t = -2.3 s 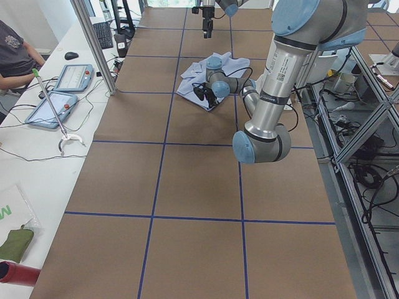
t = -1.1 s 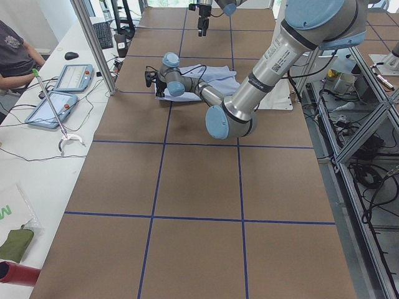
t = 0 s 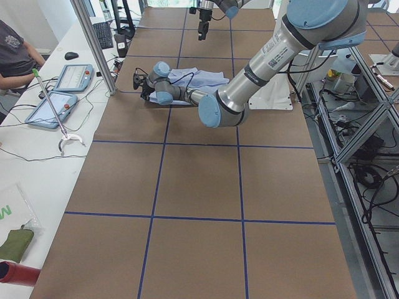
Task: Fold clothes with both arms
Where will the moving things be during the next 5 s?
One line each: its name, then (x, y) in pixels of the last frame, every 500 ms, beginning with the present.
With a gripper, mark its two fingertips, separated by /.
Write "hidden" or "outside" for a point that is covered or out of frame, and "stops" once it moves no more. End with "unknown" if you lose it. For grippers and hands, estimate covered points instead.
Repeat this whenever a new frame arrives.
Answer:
robot's left gripper: (142, 97)/(142, 96) (142, 101)/(142, 90) (151, 111)/(152, 97) (164, 111)/(164, 96) (165, 110)/(166, 95) (166, 110)/(166, 96) (170, 108)/(170, 93) (173, 106)/(173, 91) stops
robot's right gripper: (200, 41)/(204, 40) (199, 44)/(201, 43) (195, 52)/(197, 47) (190, 69)/(191, 61) (188, 81)/(189, 71) (190, 85)/(190, 75) (190, 83)/(190, 73) (190, 70)/(189, 60) (190, 63)/(189, 53) (192, 69)/(190, 60) (194, 76)/(191, 66)

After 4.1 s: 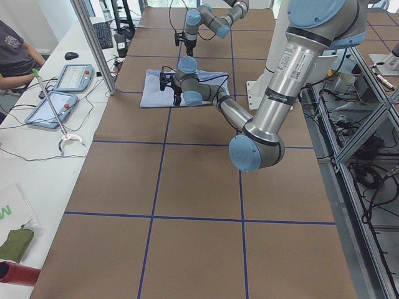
robot's left gripper: (175, 104)/(174, 89) (175, 105)/(175, 91) (176, 106)/(176, 91) (177, 105)/(176, 91) (177, 105)/(177, 90) (179, 105)/(179, 91) (180, 105)/(180, 91) (182, 103)/(181, 89) (189, 98)/(188, 83) (208, 99)/(205, 85) (225, 103)/(221, 90)
robot's right gripper: (190, 64)/(188, 54) (193, 72)/(190, 62) (194, 77)/(192, 67) (194, 79)/(192, 69) (194, 81)/(192, 71) (193, 79)/(190, 69) (190, 73)/(188, 62) (190, 66)/(187, 56) (195, 61)/(192, 53) (199, 56)/(198, 49) (202, 54)/(201, 47)

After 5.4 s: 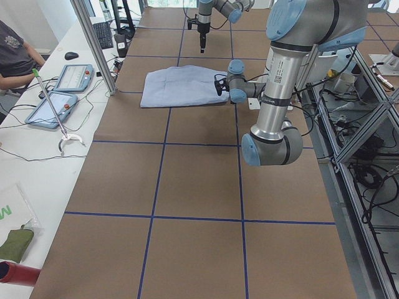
robot's left gripper: (232, 103)/(228, 91) (231, 100)/(227, 91) (227, 101)/(224, 93) (226, 100)/(223, 92) (224, 99)/(222, 93) (223, 97)/(223, 96) stops
robot's right gripper: (203, 53)/(202, 47) (203, 53)/(202, 47) (202, 53)/(202, 47) (203, 53)/(202, 47) (203, 53)/(202, 47) (203, 53)/(202, 47) (203, 54)/(203, 47) (207, 59)/(209, 53) (213, 67)/(217, 61) (219, 72)/(224, 66) (222, 77)/(227, 70)

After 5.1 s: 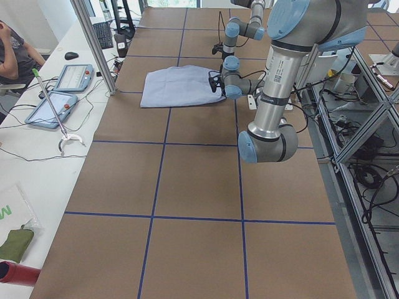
light blue shirt: (185, 87) (185, 87) (185, 87) (185, 87) (185, 87) (185, 87) (185, 87) (186, 87) (188, 87) (195, 86) (199, 87)
robot's left gripper: (223, 95)/(223, 95) (223, 95)/(223, 95) (223, 96)/(223, 95) (223, 96)/(223, 96) (223, 96)/(223, 96) (223, 96)/(223, 96) (223, 96)/(223, 96) (224, 93)/(224, 93) (228, 86)/(228, 86) (234, 84)/(234, 84) (246, 80)/(246, 80)
robot's right gripper: (222, 77)/(227, 70) (222, 80)/(227, 73) (222, 81)/(227, 74) (222, 81)/(227, 74) (222, 81)/(227, 74) (222, 80)/(225, 76) (223, 78)/(223, 78) (222, 75)/(222, 75) (225, 72)/(225, 72) (232, 66)/(232, 65) (240, 63)/(240, 63)

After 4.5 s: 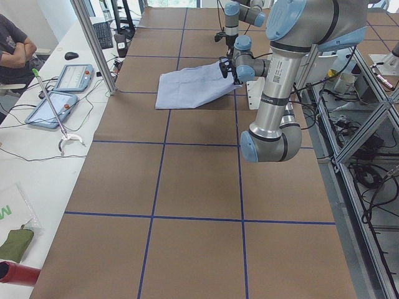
light blue shirt: (195, 86) (200, 87) (204, 87) (204, 89) (199, 90) (196, 91) (194, 92) stops
robot's left gripper: (235, 84)/(235, 84) (247, 80)/(246, 80) (248, 78)/(248, 78) (235, 78)/(235, 77) (215, 79)/(215, 79) (202, 87)/(202, 86) (192, 93)/(192, 93) (185, 97)/(184, 96) (182, 98)/(182, 97) (179, 105)/(177, 93) (173, 105)/(171, 92)
robot's right gripper: (232, 65)/(232, 65) (241, 63)/(241, 63) (238, 62)/(239, 62) (219, 59)/(219, 59) (202, 59)/(202, 59) (193, 66)/(193, 66) (188, 73)/(188, 73) (185, 77)/(185, 77) (180, 79)/(183, 75) (177, 76)/(182, 71) (175, 67)/(179, 62)

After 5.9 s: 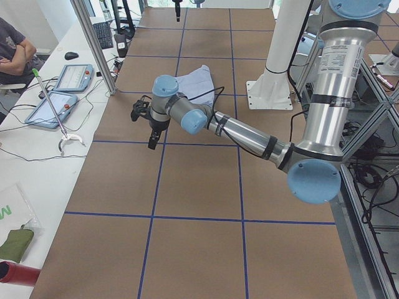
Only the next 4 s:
robot's left gripper: (153, 149)/(159, 133) (162, 188)/(170, 169) (163, 197)/(171, 177) (174, 216)/(179, 195) (177, 216)/(181, 194) (179, 221)/(186, 200) (180, 212)/(188, 191) stops
robot's right gripper: (179, 22)/(178, 17) (193, 12)/(192, 6) (199, 5)/outside (202, 5)/(202, 1) (202, 6)/(202, 1) (202, 6)/(202, 2) (202, 6)/(203, 2) (202, 5)/(203, 1) (200, 3)/outside

